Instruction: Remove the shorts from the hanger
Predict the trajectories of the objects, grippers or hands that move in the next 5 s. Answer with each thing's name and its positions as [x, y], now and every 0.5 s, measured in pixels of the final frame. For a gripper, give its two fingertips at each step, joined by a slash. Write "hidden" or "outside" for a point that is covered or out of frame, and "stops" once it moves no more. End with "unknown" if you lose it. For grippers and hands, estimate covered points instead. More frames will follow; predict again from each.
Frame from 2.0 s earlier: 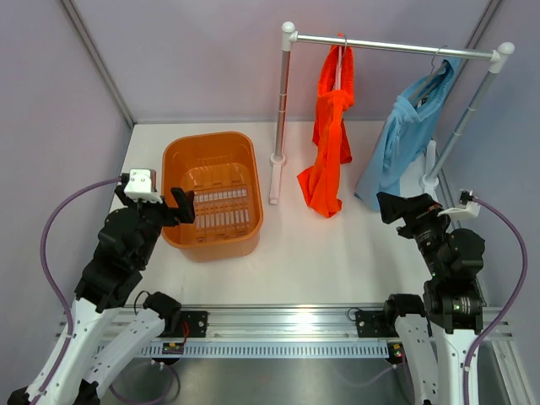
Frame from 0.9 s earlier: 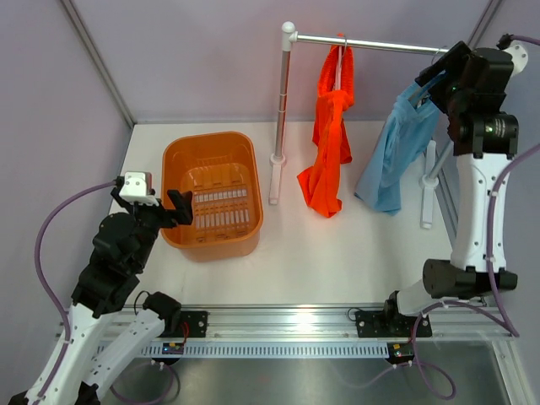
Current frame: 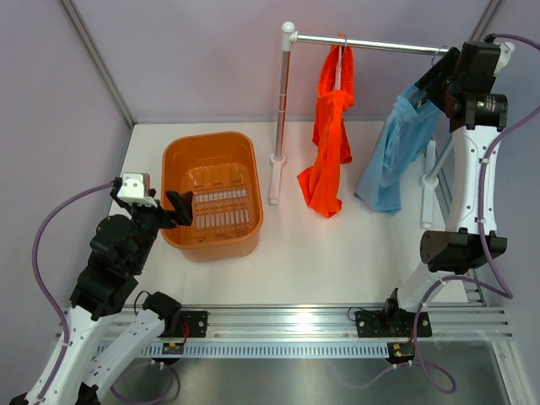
light blue shorts: [402, 139] [402, 139] [401, 140] [400, 141] [397, 142] [391, 143] [391, 149] [386, 173] [366, 231] [350, 244] [348, 242]
grey hanger: [428, 84] [428, 84] [427, 84] [425, 84] [419, 84] [410, 88] [409, 96] [396, 135] [362, 199] [343, 211] [342, 212]
robot's left gripper: [156, 189]/[191, 191] [156, 189]/[191, 191] [157, 189]/[192, 191] [157, 189]/[192, 191] [157, 189]/[192, 191] [157, 189]/[192, 191] [157, 189]/[192, 191] [159, 189]/[194, 192] [192, 180]/[222, 190] [267, 185]/[297, 205] [295, 195]/[325, 212]
robot's right gripper: [421, 82]/[439, 98] [416, 76]/[431, 88] [425, 80]/[437, 87] [428, 79]/[434, 82] [426, 78]/[426, 78] [413, 84]/[413, 84] [417, 88]/[417, 88] [408, 127]/[408, 127] [367, 186]/[367, 186] [340, 203]/[340, 203] [340, 200]/[340, 200]

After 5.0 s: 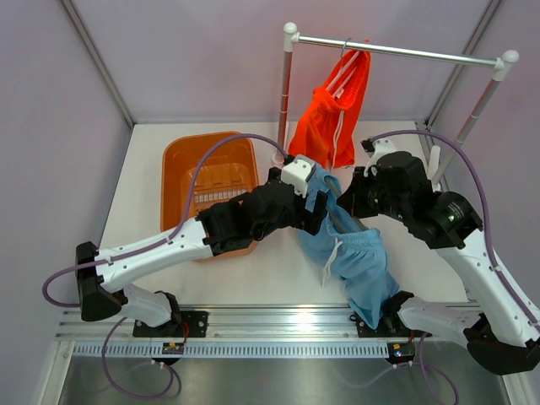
light blue shorts: [348, 242] [348, 243] [348, 245] [350, 236] [358, 239] [370, 246] [378, 248] [340, 252] [250, 176] [205, 153] [218, 189]
grey hanger: [342, 212] [343, 213] [343, 213] [348, 205] [364, 205] [382, 187] [405, 147] [421, 132] [407, 143] [399, 153] [400, 162]
robot's left gripper: [295, 195]/[326, 211] [304, 187]/[336, 202] [313, 196]/[324, 201] [313, 177]/[313, 177] [326, 161]/[326, 161] [327, 184]/[328, 184] [355, 240]/[355, 240] [332, 238]/[332, 239] [221, 59]/[221, 59] [162, 27]/[163, 27] [199, 136]/[220, 132]
robot's right gripper: [341, 201]/[341, 201] [342, 203]/[342, 203] [342, 202]/[342, 202] [348, 201]/[348, 201] [367, 206]/[367, 206] [389, 193]/[389, 193] [413, 150]/[413, 150] [432, 121]/[432, 121] [422, 126]/[422, 126] [402, 145]/[402, 145] [408, 150]/[408, 150]

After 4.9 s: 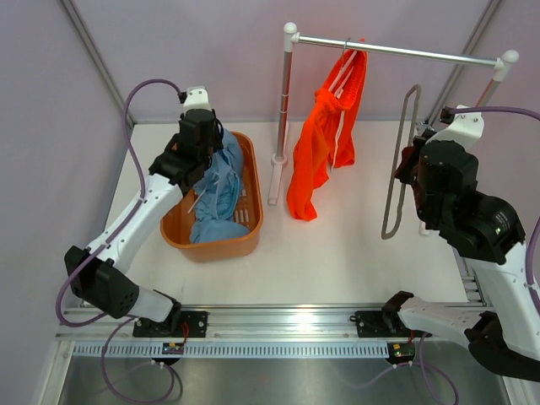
grey hanger: [402, 161] [395, 153] [392, 134] [398, 92] [393, 91] [394, 89] [397, 93] [403, 96] stops
robot's left gripper: [202, 133]/[212, 131] [201, 139]/[232, 132] [200, 159]/[231, 161] [183, 190]/[215, 197] [186, 196]/[218, 204] [188, 196]/[220, 205] stops
robot's right gripper: [409, 150]/[409, 150] [398, 154]/[398, 154] [399, 129]/[399, 129] [405, 80]/[405, 80] [398, 78]/[398, 78] [400, 78]/[400, 78] [404, 81]/[404, 81] [403, 86]/[414, 89] [425, 86]/[445, 96] [380, 69]/[405, 77] [341, 80]/[362, 85]

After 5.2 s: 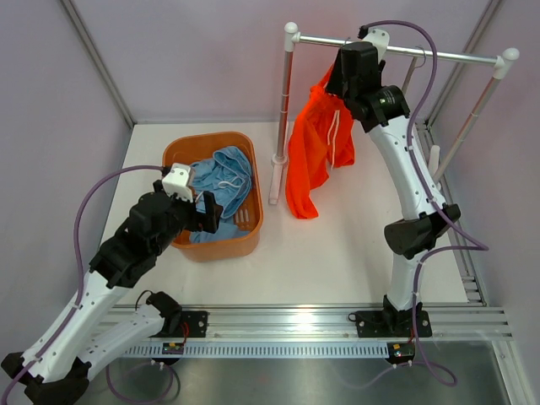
orange shorts: [322, 133] [320, 133] [322, 134] [323, 134] [323, 134] [324, 135] [326, 137] [330, 141] [336, 156] [339, 182] [339, 212]
pink hanger: [341, 80] [340, 80] [341, 81] [340, 80] [340, 79] [340, 79] [339, 79] [341, 82] [344, 99] [338, 133] [332, 169]
robot's left gripper: [190, 199]/[222, 207] [191, 199]/[222, 207] [191, 199]/[223, 207] [192, 199]/[223, 207] [193, 199]/[224, 208] [193, 200]/[224, 208] [193, 200]/[225, 208] [193, 200]/[225, 208] [193, 200]/[224, 208] [202, 195]/[232, 204] [267, 148]/[301, 160]
robot's right gripper: [336, 81]/[357, 87] [332, 74]/[354, 81] [331, 68]/[350, 74] [332, 70]/[344, 74] [338, 68]/[345, 70] [339, 69]/[345, 71] [342, 70]/[342, 70] [349, 70]/[349, 70] [352, 89]/[352, 89] [347, 131]/[347, 131] [337, 159]/[337, 159]

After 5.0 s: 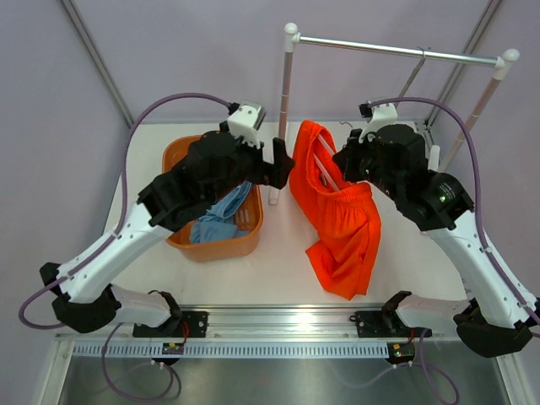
orange shorts: [339, 211] [340, 219] [339, 222] [338, 224] [336, 225] [338, 232] [331, 222] [315, 203] [305, 205] [322, 235] [321, 246]
pink hanger: [332, 168] [331, 178] [328, 184] [326, 182] [329, 173] [335, 150] [351, 124] [370, 105] [369, 103] [377, 100] [384, 100]
robot's left gripper: [260, 149]/[293, 161] [288, 151]/[322, 162] [295, 153]/[304, 156] [288, 145]/[289, 145] [285, 138]/[285, 138] [328, 195]/[328, 196] [324, 213]/[324, 213] [285, 154]/[285, 155] [272, 126]/[273, 126] [319, 187]/[319, 187] [325, 236]/[325, 237]
robot's right gripper: [337, 156]/[337, 156] [336, 169]/[336, 169] [331, 175]/[331, 175] [334, 178]/[334, 178] [340, 176]/[340, 176] [346, 141]/[346, 141] [367, 111]/[367, 111] [379, 93]/[379, 93] [393, 88]/[393, 88] [398, 80]/[398, 80] [397, 81]/[397, 81]

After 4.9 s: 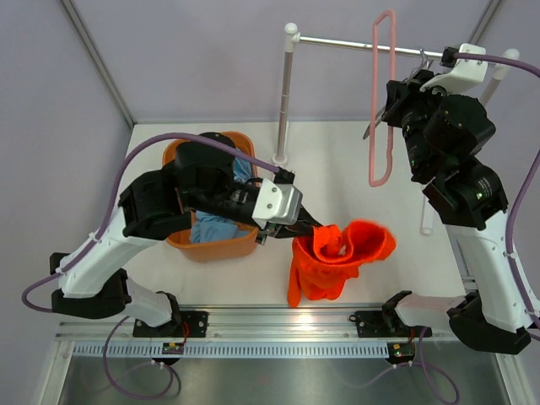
orange shorts: [334, 256] [286, 218] [206, 90] [207, 129] [213, 175] [214, 184] [214, 190] stops
pink hanger: [383, 98] [386, 106] [382, 135] [381, 144] [381, 152] [376, 161] [372, 169] [385, 185] [376, 168] [350, 115] [355, 89]
robot's left gripper: [325, 232]/[325, 233] [294, 122]/[294, 123] [161, 5]/[162, 5] [181, 46]/[181, 46] [215, 102]/[215, 102] [198, 150]/[226, 142] [194, 141]/[224, 133] [194, 145]/[224, 139] [194, 152]/[224, 148] [183, 172]/[213, 175] [185, 189]/[215, 195]
robot's right gripper: [395, 82]/[395, 82] [398, 88]/[398, 88] [391, 116]/[391, 116] [389, 128]/[389, 128] [389, 134]/[389, 134] [391, 135]/[391, 135] [376, 147]/[376, 147] [398, 168]/[398, 168] [381, 148]/[381, 148] [357, 91]/[357, 91] [357, 69]/[357, 69]

